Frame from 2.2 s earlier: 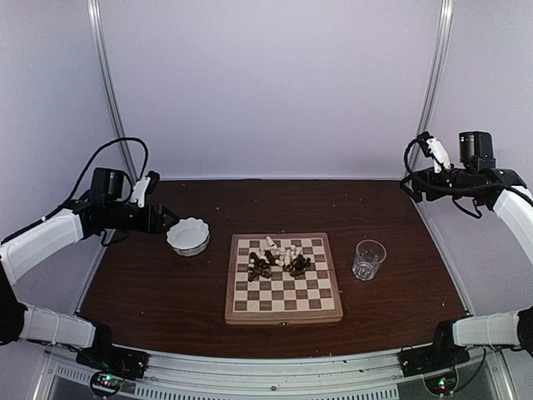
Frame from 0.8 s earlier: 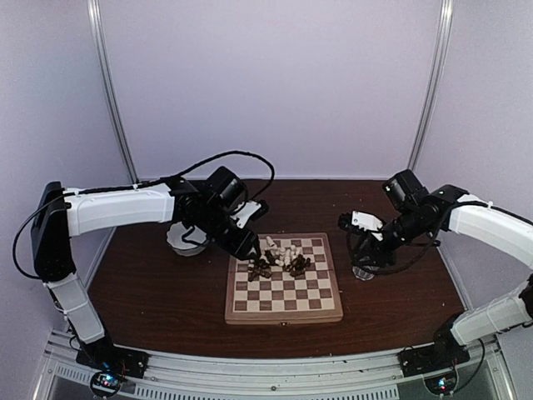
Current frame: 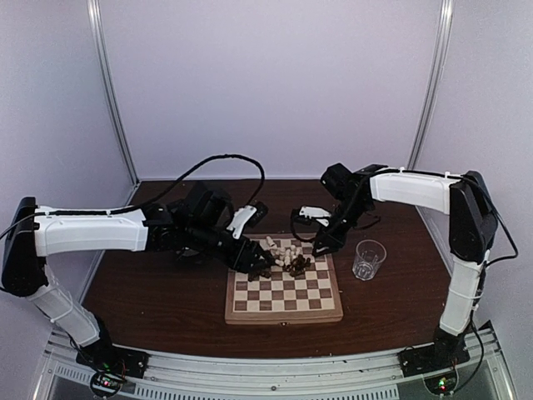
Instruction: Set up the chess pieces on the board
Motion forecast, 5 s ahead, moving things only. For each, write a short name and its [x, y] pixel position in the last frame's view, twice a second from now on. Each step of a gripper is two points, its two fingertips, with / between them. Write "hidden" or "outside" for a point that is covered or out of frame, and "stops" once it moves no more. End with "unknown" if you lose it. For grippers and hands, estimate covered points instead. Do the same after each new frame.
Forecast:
dark chess pawn: [306, 263] [306, 263] [306, 263] [308, 265] [317, 274] [326, 283] [325, 288] stops
left gripper: [268, 268]/[273, 261] [263, 267]/[268, 259] [258, 267]/[264, 257] [254, 266]/[260, 256] [254, 266]/[260, 257] stops
right gripper: [316, 257]/[313, 252] [313, 260]/[310, 255] [310, 263]/[307, 258] [309, 267]/[306, 262] [318, 275]/[316, 271] [328, 284]/[325, 281] [327, 289]/[324, 286] [326, 292]/[323, 288] [326, 294]/[324, 289] [321, 277]/[317, 273] [310, 257]/[306, 254]

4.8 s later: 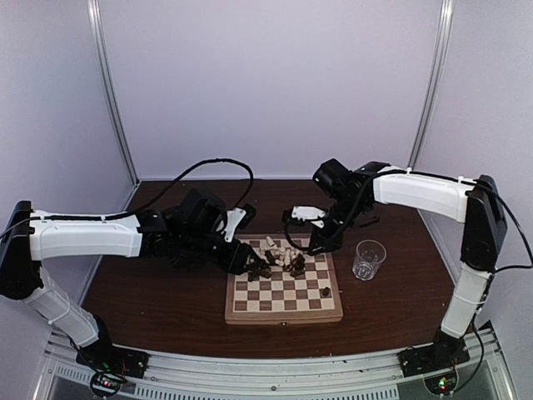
dark chess piece: [301, 261] [301, 261] [303, 261] [307, 261] [322, 266] [330, 298] [325, 303] [325, 302] [328, 302] stops
right gripper: [313, 255]/[309, 252] [302, 262]/[298, 258] [304, 262]/[300, 258] [308, 262]/[304, 258] [323, 267]/[320, 263] [331, 299]/[328, 296] [327, 304]/[324, 301] [326, 303]/[323, 301] [329, 303]/[326, 300] stops

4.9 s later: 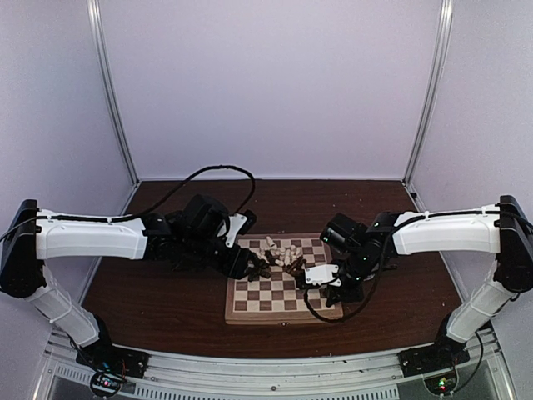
dark chess pawn: [297, 268] hidden [297, 268] [297, 268] [297, 268] [298, 267] [306, 262] [314, 256] [326, 229] [329, 228] [321, 228]
tall dark chess piece: [297, 273] [297, 273] [297, 273] [297, 273] [297, 273] [297, 274] [298, 277] [300, 293] [302, 309] [302, 308] [301, 302]
small dark chess piece: [301, 267] hidden [301, 267] [301, 267] [301, 267] [304, 266] [317, 263] [328, 259] [340, 258] stops
left gripper: [253, 272]/[259, 263] [256, 273]/[261, 264] [260, 274]/[265, 266] [259, 274]/[264, 266] [259, 274]/[264, 266] [257, 273]/[262, 265] [257, 273]/[262, 265] [257, 273]/[262, 265] [266, 255]/[271, 247] [266, 242]/[270, 235] [260, 253]/[265, 247]
right gripper: [331, 302]/[326, 299] [329, 296]/[325, 292] [320, 276]/[317, 271] [306, 269]/[301, 265] [300, 269]/[295, 264] [299, 268]/[296, 265] [308, 263]/[304, 259] [316, 257]/[313, 254] [327, 229]/[325, 226] [331, 229]/[328, 226] [322, 228]/[319, 226]

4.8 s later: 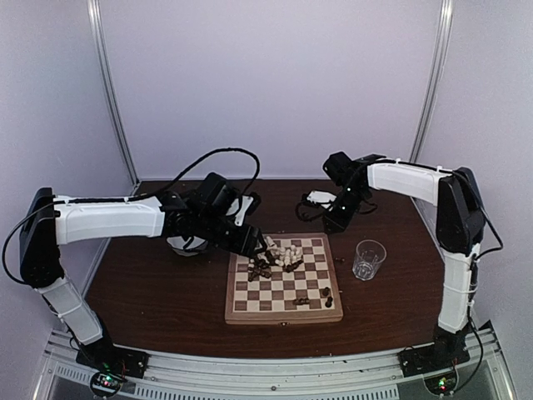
dark chess pawn: [326, 233] [309, 220] [304, 219] [304, 219] [304, 218] [308, 221] [307, 219] [300, 221] [297, 226] stops
left gripper: [261, 252]/[266, 246] [257, 254]/[262, 248] [255, 255]/[260, 250] [254, 257]/[259, 251] [253, 258]/[258, 252] [252, 252]/[257, 247] [265, 239]/[269, 234] [283, 233]/[288, 225] [291, 231]/[296, 221] stops
right gripper: [328, 233]/[325, 230] [310, 219]/[307, 217] [306, 219]/[302, 217] [306, 219]/[302, 216] [306, 218]/[302, 215] [310, 221]/[306, 219] [309, 221]/[307, 218] [304, 225]/[302, 222] [301, 230]/[299, 226] stops

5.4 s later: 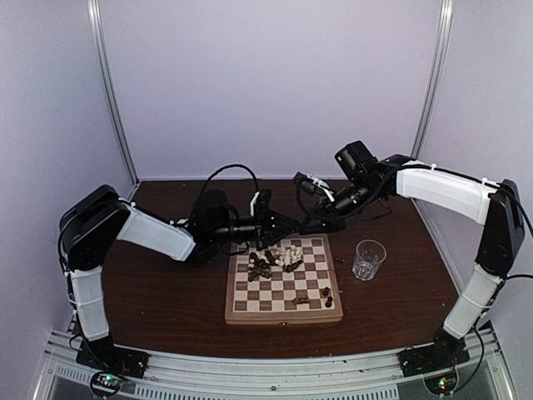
dark chess pawn: [297, 229] [301, 245] [296, 272] [304, 291] [313, 290] stops
left gripper: [297, 230]/[299, 224] [298, 244]/[301, 239] [295, 271]/[299, 266] [303, 290]/[308, 286] [311, 290]/[316, 286] [312, 292]/[317, 288] [312, 293]/[319, 288] [312, 295]/[320, 288] [305, 294]/[313, 288] [298, 300]/[303, 294] [297, 303]/[301, 298]
right gripper: [300, 233]/[299, 227] [344, 238]/[343, 232] [368, 236]/[366, 231] stops

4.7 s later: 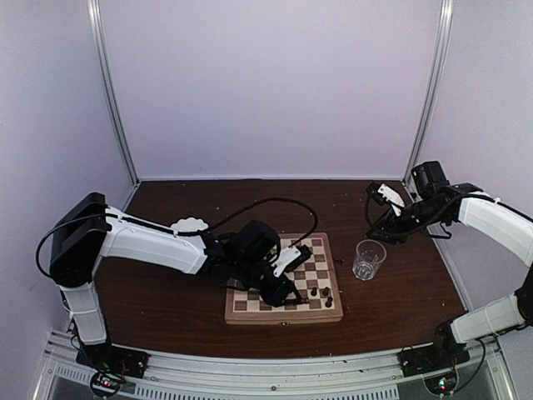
tall dark chess piece: [301, 301] [301, 301] [301, 300] [303, 299] [300, 296] [298, 278] [299, 268] [300, 264] hidden hidden [308, 250]
left gripper: [296, 303]/[301, 298] [297, 303]/[301, 298] [298, 303]/[302, 298] [299, 301]/[302, 297] [294, 300]/[296, 295] [292, 281]/[294, 276] [295, 271]/[297, 266] [297, 267]/[298, 262] [297, 263]/[298, 258] [296, 261]/[298, 256] [301, 255]/[303, 250]
right gripper: [368, 238]/[366, 233] [368, 238]/[366, 233] [368, 238]/[366, 233] [368, 238]/[366, 233] [367, 238]/[365, 233] [343, 262]/[341, 258] [325, 272]/[323, 268] [316, 274]/[315, 269] [310, 272]/[308, 266] [308, 269]/[306, 263] [351, 251]/[348, 245]

